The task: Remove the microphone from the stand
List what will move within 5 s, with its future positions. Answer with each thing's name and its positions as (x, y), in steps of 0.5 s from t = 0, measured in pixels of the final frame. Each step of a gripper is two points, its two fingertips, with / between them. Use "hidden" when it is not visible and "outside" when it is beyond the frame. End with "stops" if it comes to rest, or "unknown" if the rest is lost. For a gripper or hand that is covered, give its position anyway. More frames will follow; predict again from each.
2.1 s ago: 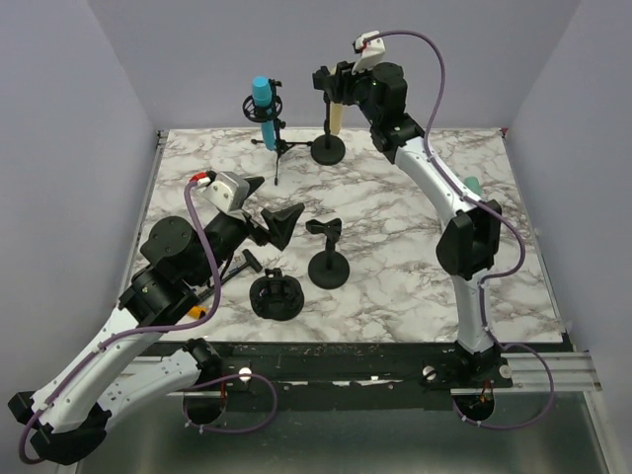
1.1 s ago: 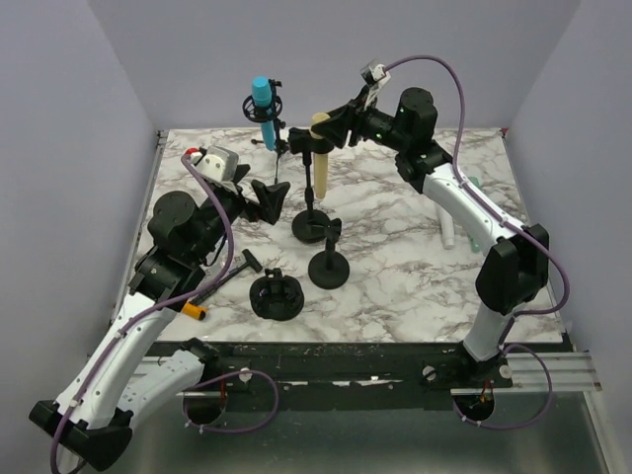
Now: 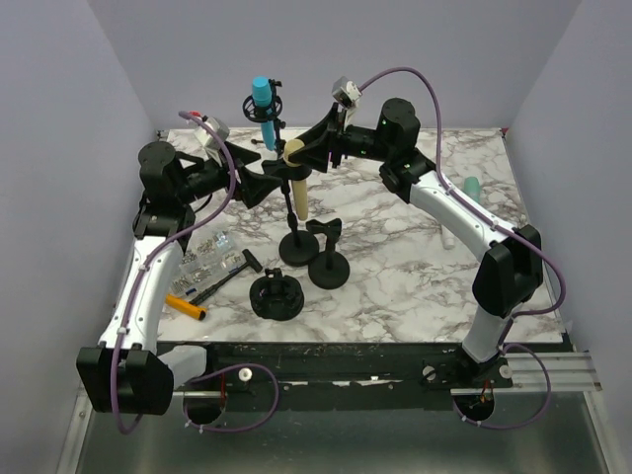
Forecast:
cream microphone: (298, 180) (290, 170) (290, 175) (291, 177) (295, 172) (311, 169) (339, 175) (368, 181) (416, 206) (418, 214) (420, 207)
robot's left gripper: (260, 155)/(281, 179) (252, 152)/(275, 173) (245, 152)/(267, 172) (264, 164)/(281, 185) (272, 172)/(278, 178) (274, 172)/(281, 181) (273, 171)/(281, 181) (264, 164)/(285, 185) (249, 148)/(276, 165) stops
robot's right gripper: (289, 156)/(292, 144) (281, 146)/(284, 134) (282, 155)/(284, 143) (282, 155)/(284, 142) (284, 152)/(287, 139) (309, 140)/(318, 128) (334, 141)/(345, 131) (362, 146)/(377, 142) (414, 172)/(430, 172) stops

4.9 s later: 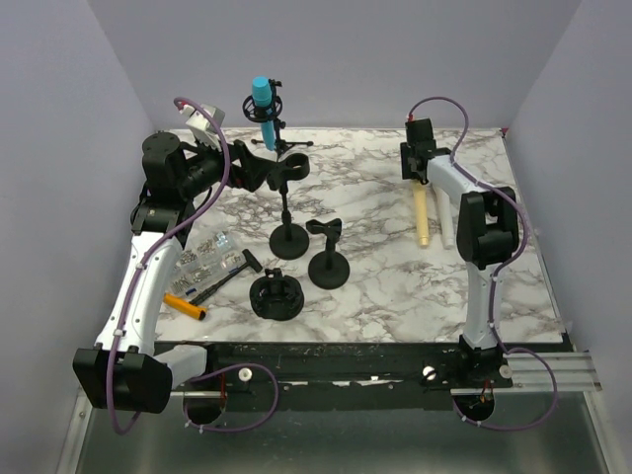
robot's right gripper: (412, 174)/(426, 173) (409, 175)/(424, 173) (397, 166)/(421, 165) (334, 153)/(348, 162) (296, 169)/(309, 180) (284, 161)/(299, 173) (284, 171)/(302, 182) (285, 178)/(304, 188) (286, 189)/(308, 197) (287, 188)/(311, 196) (289, 140)/(316, 146)

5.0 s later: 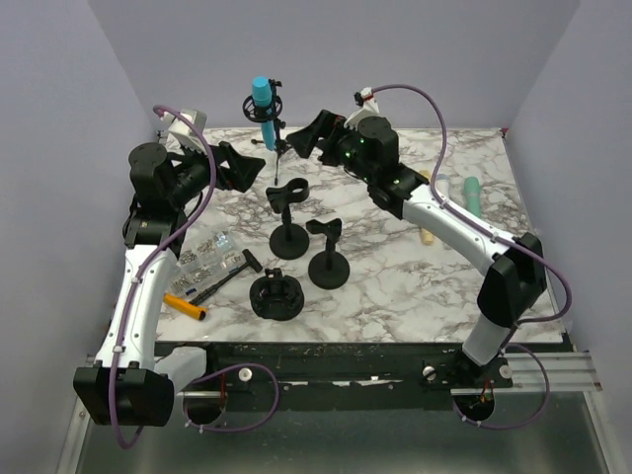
blue microphone: (265, 113) (265, 113) (265, 113) (265, 113) (265, 113) (262, 113) (283, 116) (326, 127) (365, 138) (365, 147) (366, 149)
black tripod stand with shock mount: (275, 130) (275, 130) (275, 130) (275, 130) (275, 130) (274, 130) (293, 133) (330, 143) (363, 152) (366, 161) (367, 162)
robot's left gripper: (233, 149)/(263, 159) (235, 151)/(264, 159) (236, 153)/(265, 160) (224, 149)/(249, 145) (226, 117)/(234, 104) (228, 121)/(235, 107) (220, 129)/(232, 119) (242, 149)/(256, 143) (276, 159)/(292, 156) (286, 152)/(303, 152) (297, 146)/(319, 150)
robot's right gripper: (291, 136)/(317, 142) (298, 119)/(315, 128) (285, 130)/(295, 139) (288, 130)/(295, 143) (283, 99)/(282, 111) (270, 105)/(270, 111) (278, 109)/(278, 111) (334, 115)/(334, 117) (378, 138)/(377, 140) (378, 143)/(378, 146) (380, 146)/(385, 164)

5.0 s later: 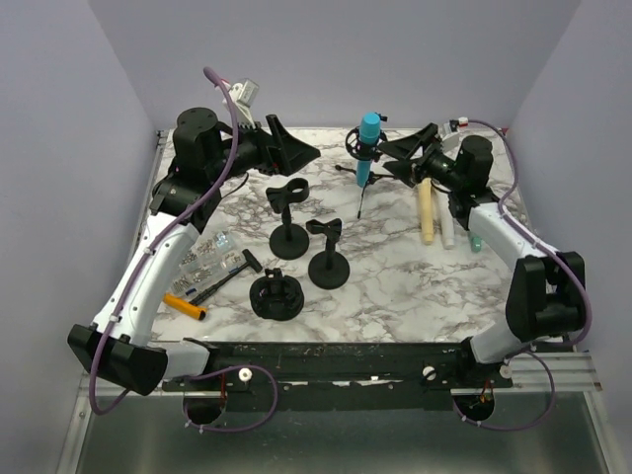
blue microphone: (366, 149) (366, 149) (368, 148) (368, 143) (392, 81) (448, 122) (428, 220) (411, 266) (406, 273) (401, 272) (397, 272)
robot's left gripper: (297, 146)/(319, 150) (286, 164)/(311, 174) (276, 164)/(303, 177) (278, 166)/(305, 178) (278, 166)/(305, 178) (280, 168)/(306, 179) (286, 170)/(312, 182) stops
robot's right gripper: (380, 146)/(385, 164) (382, 125)/(408, 127) (357, 121)/(388, 118) (362, 121)/(381, 119) (393, 52)/(415, 52) (449, 98)/(472, 103) (429, 202)/(448, 205) (398, 245)/(414, 247) (393, 240)/(414, 245) (378, 189)/(402, 197) (373, 163)/(380, 178)

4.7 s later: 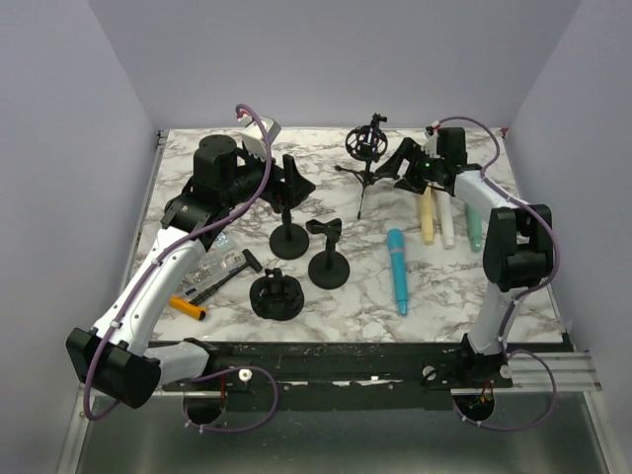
robot's right gripper: (376, 173)/(394, 185) (372, 156)/(375, 169) (376, 157)/(376, 163) (375, 158)/(375, 164) (376, 160)/(376, 161) (371, 160)/(374, 160) (377, 164)/(380, 163) (365, 179)/(386, 180) (374, 163)/(378, 177) (377, 157)/(374, 167) (377, 159)/(375, 167)

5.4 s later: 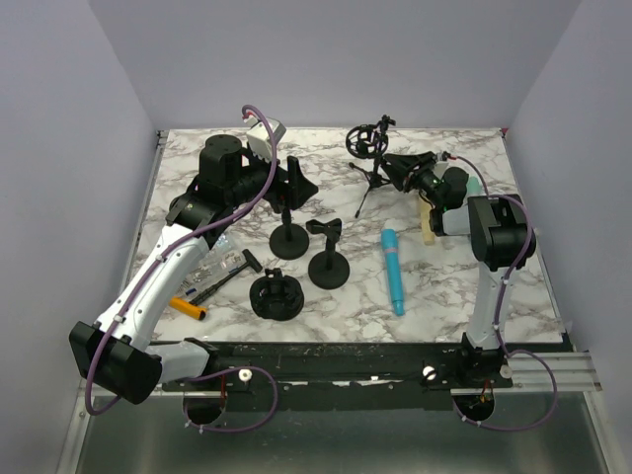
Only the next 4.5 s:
black tripod stand with shock mount: (371, 163) (371, 162) (371, 161) (369, 160) (367, 157) (365, 155) stops
robot's right gripper: (385, 156)/(382, 165) (385, 157)/(383, 165) (383, 161)/(383, 161) (374, 163)/(375, 163) (379, 164)/(390, 166) (374, 158)/(374, 168) (375, 145)/(373, 154) (374, 144)/(372, 154) (376, 144)/(374, 152) (375, 145)/(374, 148)

